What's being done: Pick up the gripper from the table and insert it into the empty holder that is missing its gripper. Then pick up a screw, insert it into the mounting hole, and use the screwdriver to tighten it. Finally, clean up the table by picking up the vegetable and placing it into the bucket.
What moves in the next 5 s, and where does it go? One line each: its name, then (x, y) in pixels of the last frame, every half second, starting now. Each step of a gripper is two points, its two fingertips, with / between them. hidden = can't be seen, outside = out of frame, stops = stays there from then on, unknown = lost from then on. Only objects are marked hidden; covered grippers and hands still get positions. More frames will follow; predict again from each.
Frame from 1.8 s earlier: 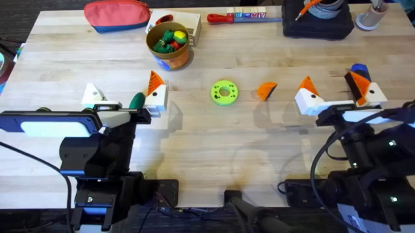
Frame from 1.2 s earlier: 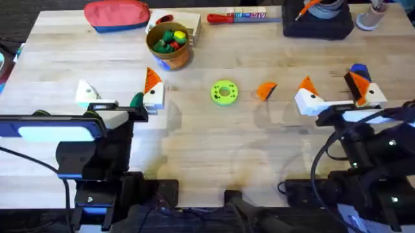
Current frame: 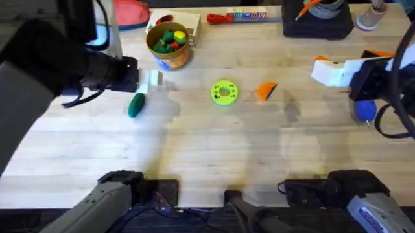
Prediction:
left gripper: (104, 75)/(158, 77) (101, 81)/(152, 83) (176, 39)/(235, 63) (185, 37)/(245, 63) (179, 46)/(241, 72) (154, 64)/(219, 86) (158, 77)/(217, 101) (162, 82)/(218, 107) (170, 87)/(223, 115) (179, 91)/(229, 124) (186, 96)/(233, 133)
right gripper: (318, 57)/(364, 51) (318, 57)/(364, 51) (317, 58)/(363, 52) (317, 58)/(363, 52) (317, 58)/(363, 52) (317, 58)/(363, 52) (317, 58)/(363, 52) (317, 58)/(363, 52) (311, 64)/(355, 58) (304, 71)/(346, 65) (294, 78)/(331, 72)

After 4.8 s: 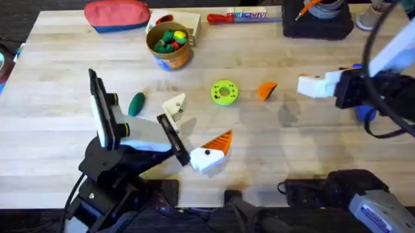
orange gripper finger piece: (267, 91) (267, 91) (267, 91) (266, 91) (280, 82) (283, 76) (243, 94) (215, 110) (209, 111) (199, 102) (185, 101)
left gripper: (184, 94)/(232, 129) (189, 98)/(234, 137) (195, 103)/(236, 145) (198, 106)/(237, 150) (198, 106)/(237, 150) (198, 105)/(238, 150) (198, 104)/(238, 151) (197, 103)/(237, 151) (197, 102)/(237, 150) (187, 95)/(232, 134) (177, 90)/(226, 121)
right gripper: (300, 76)/(340, 69) (284, 82)/(317, 76) (268, 89)/(294, 84) (260, 92)/(276, 90) (277, 80)/(284, 83) (283, 73)/(287, 78) (248, 90)/(250, 96) (220, 103)/(223, 110) (214, 102)/(217, 111) (203, 92)/(206, 101) (187, 90)/(191, 100)

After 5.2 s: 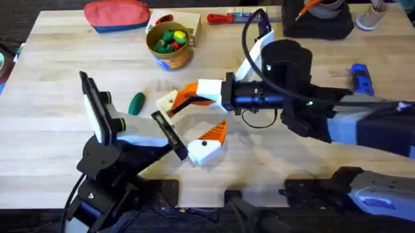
orange gripper finger piece: (184, 101) (185, 103) (187, 104) (189, 105) (189, 106) (193, 110) (197, 115) (198, 115) (197, 114) (197, 112) (194, 109)
left gripper: (176, 90)/(226, 120) (179, 92)/(228, 123) (182, 93)/(229, 127) (185, 94)/(230, 130) (185, 95)/(230, 130) (190, 99)/(233, 138) (195, 104)/(236, 147) (196, 104)/(236, 148) (195, 103)/(236, 147) (194, 101)/(236, 145) (205, 101)/(233, 137)
right gripper: (183, 90)/(187, 100) (183, 93)/(188, 102) (183, 96)/(188, 105) (185, 98)/(190, 107) (185, 98)/(191, 107) (185, 102)/(192, 111) (185, 106)/(193, 115) (189, 107)/(196, 116) (193, 106)/(200, 114) (197, 104)/(203, 113) (192, 100)/(198, 109)

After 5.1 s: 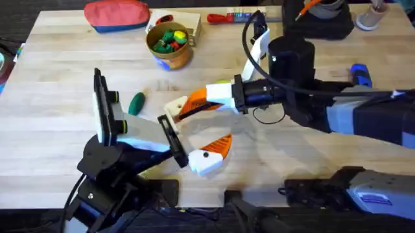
small black screw: hidden hidden hidden hidden (216, 96) (216, 96) hidden (216, 96) (215, 96) (217, 91) (225, 73)
right gripper: (190, 98)/(196, 108) (189, 101)/(195, 109) (184, 101)/(197, 112) (206, 82)/(221, 91) (222, 73)/(238, 78) (220, 85)/(235, 76) (211, 99)/(220, 80) (210, 102)/(215, 87) (211, 98)/(213, 95) (215, 93)/(217, 89) (224, 71)/(224, 66)

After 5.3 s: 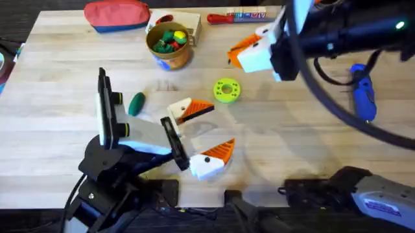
orange gripper finger piece: (196, 109) (196, 109) (196, 109) (196, 109) (196, 109) (196, 109) (196, 109) (199, 116) (205, 124) stops
small black screw: (229, 61) hidden hidden hidden hidden (184, 107) (184, 107) (186, 114) (190, 123) stops
left gripper: (214, 107)/(235, 138) (214, 107)/(235, 139) (215, 107)/(235, 140) (215, 107)/(235, 140) (215, 107)/(235, 140) (215, 106)/(235, 140) (215, 106)/(235, 140) (219, 112)/(230, 133) (223, 120)/(226, 124) stops
right gripper: (229, 58)/(228, 53) (199, 82)/(199, 77) (180, 97)/(180, 92) (178, 102)/(177, 98) (178, 106)/(177, 102) (182, 104)/(196, 80) (233, 116)/(255, 78) (269, 133)/(290, 93) (265, 133)/(285, 96) (289, 85)/(311, 71) (319, 76)/(351, 70)

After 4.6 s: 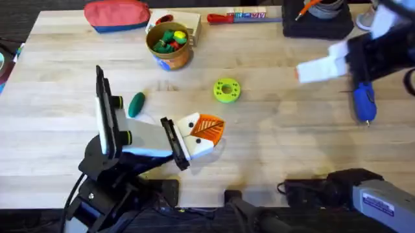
blue electric screwdriver: (363, 94) (363, 94) (363, 94) (363, 94) (362, 94) (360, 93) (356, 91) (354, 63) (324, 47) (248, 47) (203, 50)
right gripper: (296, 74)/(318, 65) (325, 77)/(359, 72) (346, 81)/(389, 79) (339, 87)/(377, 83) (342, 85)/(373, 83) (346, 81)/(370, 83) (349, 76)/(370, 82) (358, 34)/(376, 37) (329, 14)/(348, 6) (239, 22)/(262, 0) (185, 31)/(211, 3)

